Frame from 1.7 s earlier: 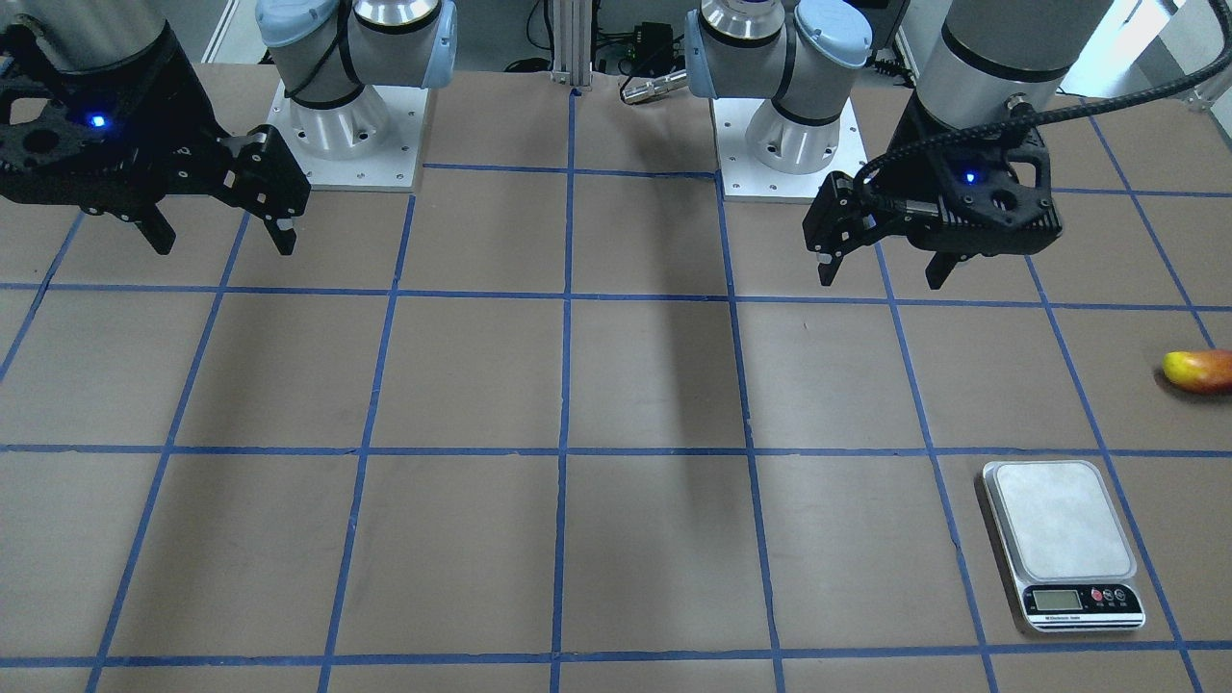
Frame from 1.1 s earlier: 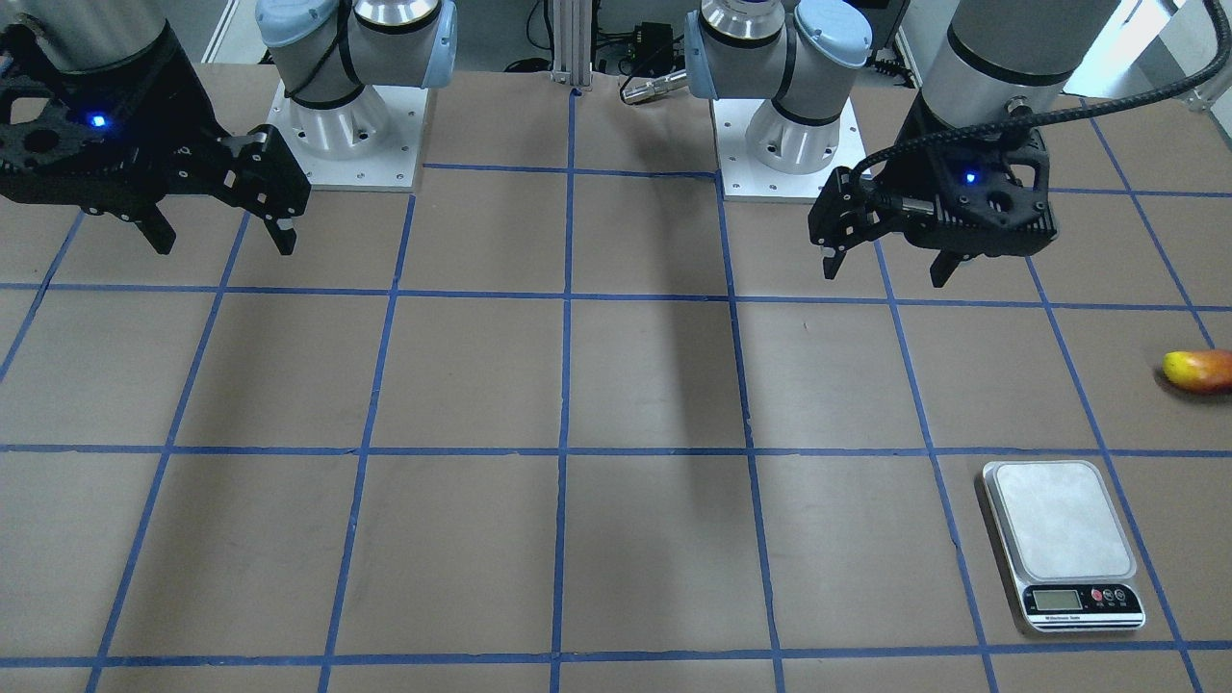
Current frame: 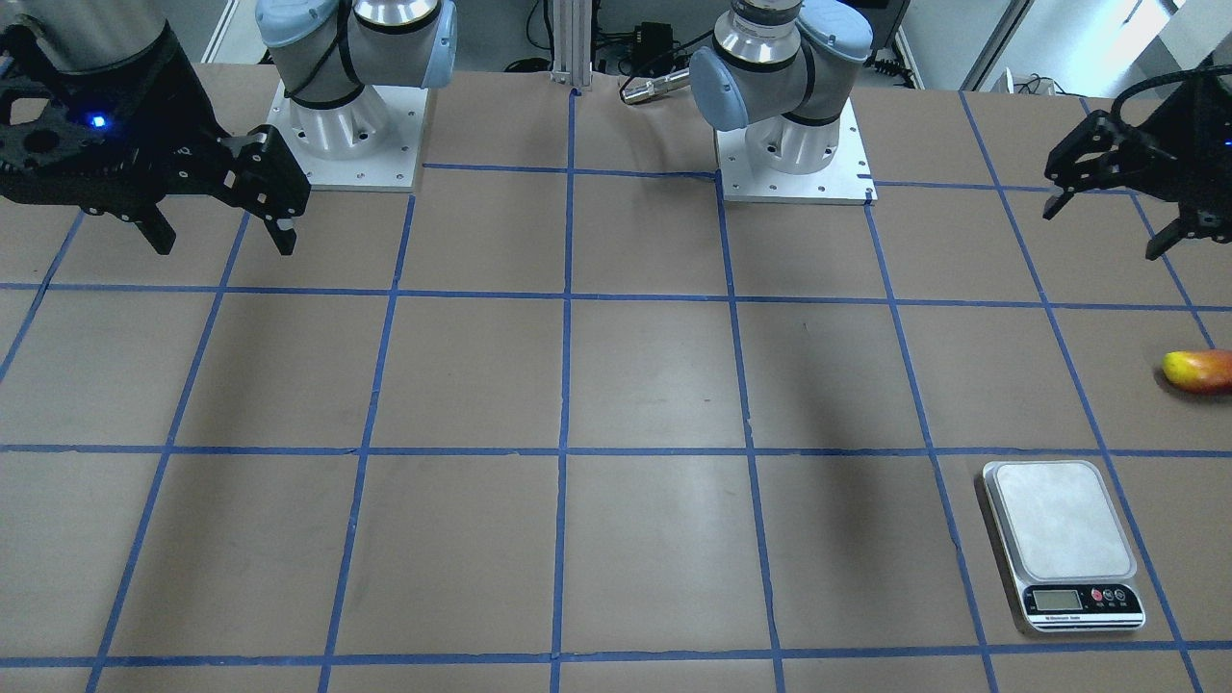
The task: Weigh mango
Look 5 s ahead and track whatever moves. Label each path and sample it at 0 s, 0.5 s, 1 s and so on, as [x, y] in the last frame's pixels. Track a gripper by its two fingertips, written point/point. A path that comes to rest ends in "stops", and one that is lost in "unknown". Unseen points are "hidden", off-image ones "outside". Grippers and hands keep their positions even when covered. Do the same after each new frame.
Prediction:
red-yellow mango: [1205, 372] [1205, 372] [1205, 372] [1205, 372] [1205, 372] [1205, 372] [1205, 372] [1205, 372] [1212, 368] [1223, 362] [1228, 379]
robot's left gripper: [1146, 252]/[1053, 215] outside/[1183, 223] outside outside outside/[1229, 330] outside/[1212, 336] [1223, 399]/[1199, 347] [1215, 401]/[1193, 349] [1210, 402]/[1189, 353] [1219, 394]/[1202, 358] outside/[1228, 367]

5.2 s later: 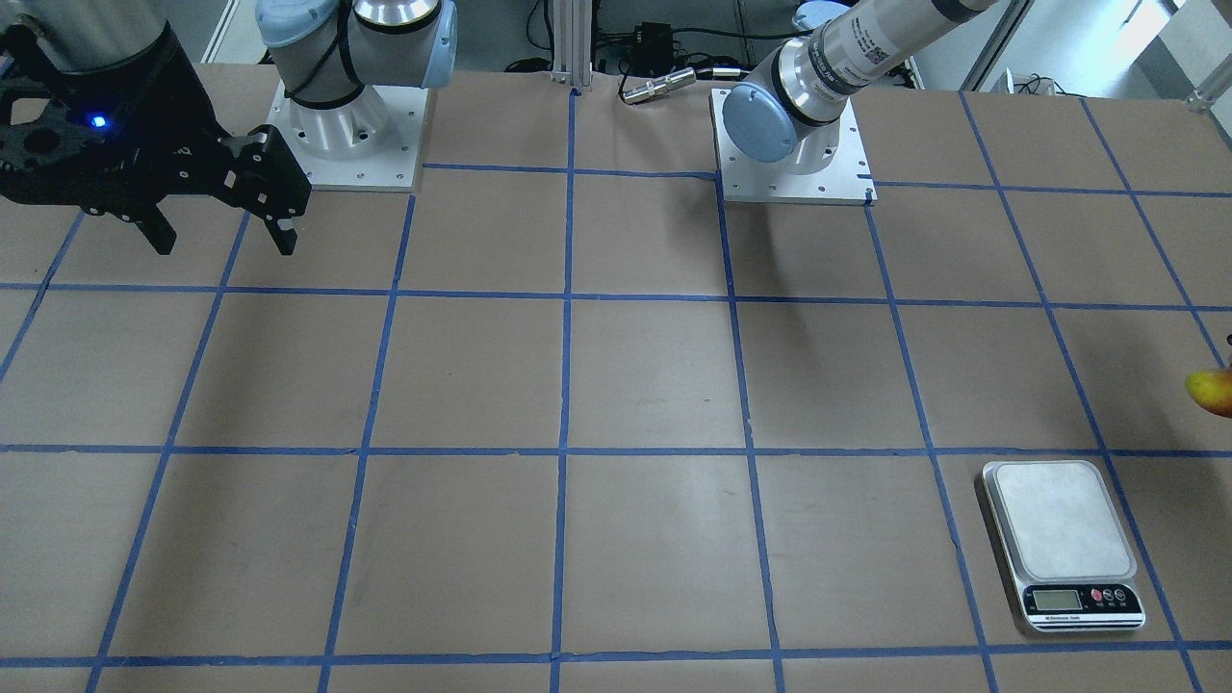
red-yellow mango: [1230, 393] [1166, 443] [1117, 481] [1101, 494] [1084, 507] stops
robot's left gripper: outside/[1222, 383] [1183, 478]/[1158, 432] [1114, 519]/[1090, 472] [1096, 536]/[1073, 489] [1085, 541]/[1063, 495] [1081, 543]/[1059, 497] [1093, 552]/[1057, 484] [1130, 544]/[1088, 474] [1159, 464]/[1107, 391] [1145, 330]/[1073, 263] [1072, 267]/[988, 212]

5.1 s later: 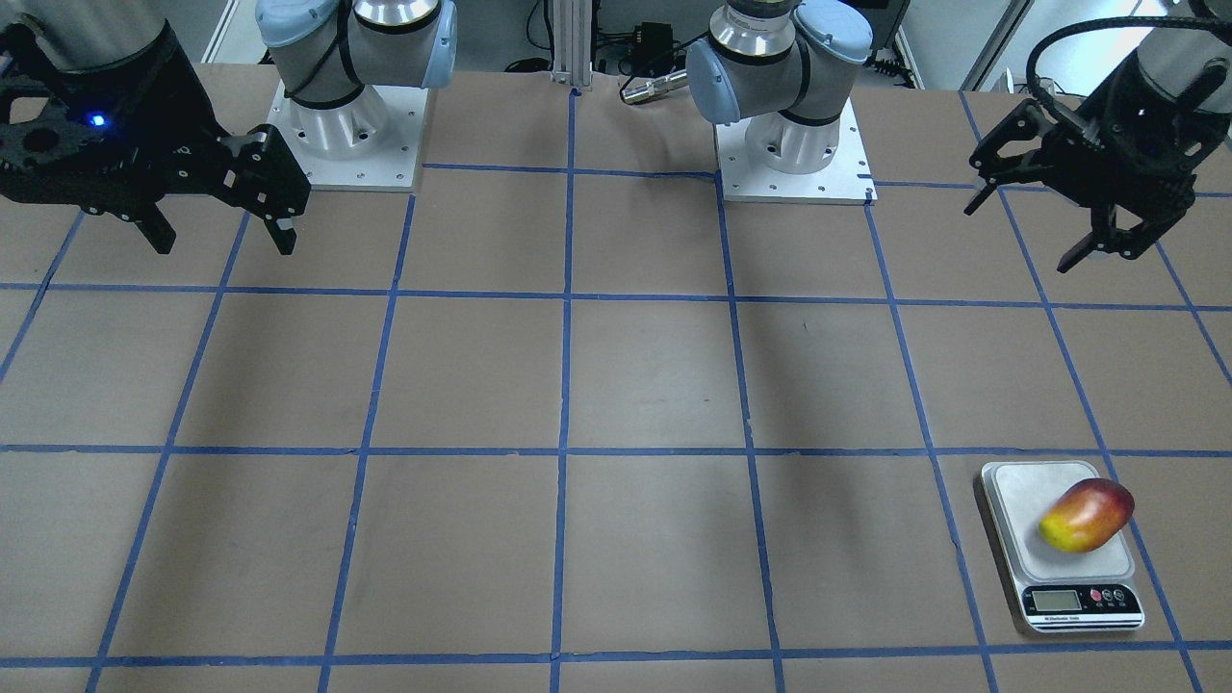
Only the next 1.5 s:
robot's left gripper: [1056, 265]/[971, 213] [955, 266]/[864, 226] [898, 255]/[805, 241] [900, 261]/[803, 259]

